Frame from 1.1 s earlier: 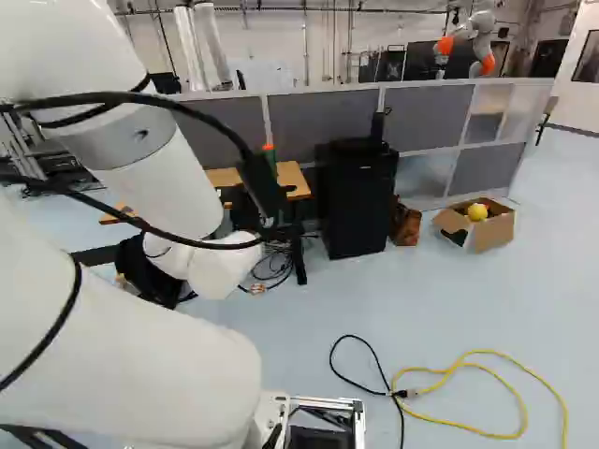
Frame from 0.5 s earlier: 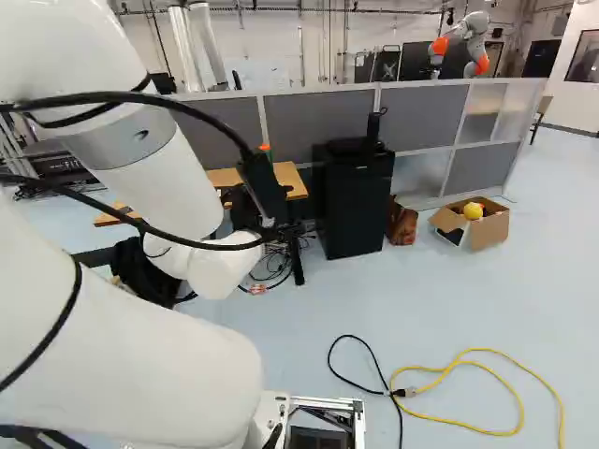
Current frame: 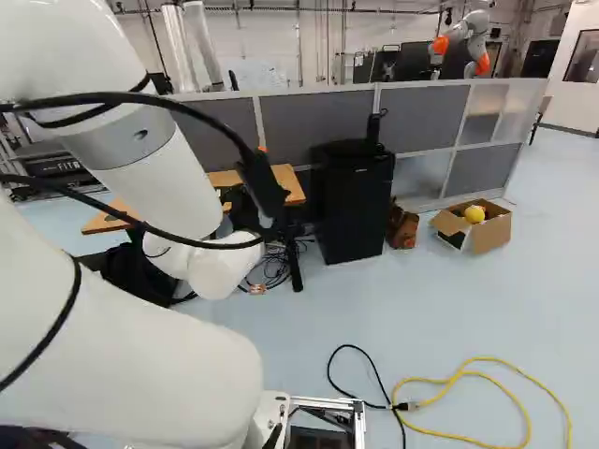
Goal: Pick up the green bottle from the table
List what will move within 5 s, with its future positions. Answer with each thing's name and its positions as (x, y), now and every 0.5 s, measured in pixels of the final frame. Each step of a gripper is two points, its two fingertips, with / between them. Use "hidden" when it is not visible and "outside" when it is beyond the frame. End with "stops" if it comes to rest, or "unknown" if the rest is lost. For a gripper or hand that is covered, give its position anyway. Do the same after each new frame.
green bottle with orange cap: (263, 166) (267, 170) (274, 175) (282, 181) (290, 187) (285, 195) (279, 203) stops
robot gripper: (243, 224)/(299, 223) (243, 224)/(299, 223) (243, 224)/(299, 223) (243, 224)/(299, 223) (243, 224)/(299, 223) (243, 224)/(299, 223) (247, 219)/(300, 218) (252, 211)/(298, 210) (254, 205)/(296, 204) (257, 202)/(296, 200) (260, 201)/(297, 199)

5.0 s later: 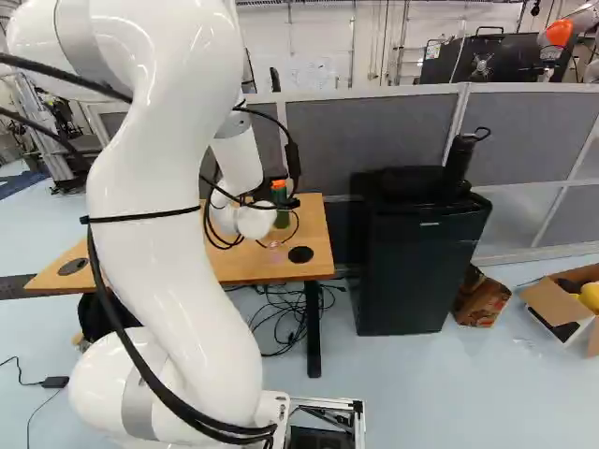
green bottle with orange cap: (279, 203) (279, 203) (279, 203) (279, 203) (277, 201) (275, 198) (273, 195) (271, 192) (270, 194) (271, 201) (273, 214)
robot gripper: (260, 201)/(297, 199) (262, 206)/(298, 205) (264, 205)/(296, 204) (268, 202)/(290, 201) (268, 200)/(287, 199) (266, 198)/(286, 198) (262, 196)/(285, 195) (259, 193)/(283, 192) (258, 195)/(283, 194) (259, 203)/(285, 202) (260, 216)/(287, 215)

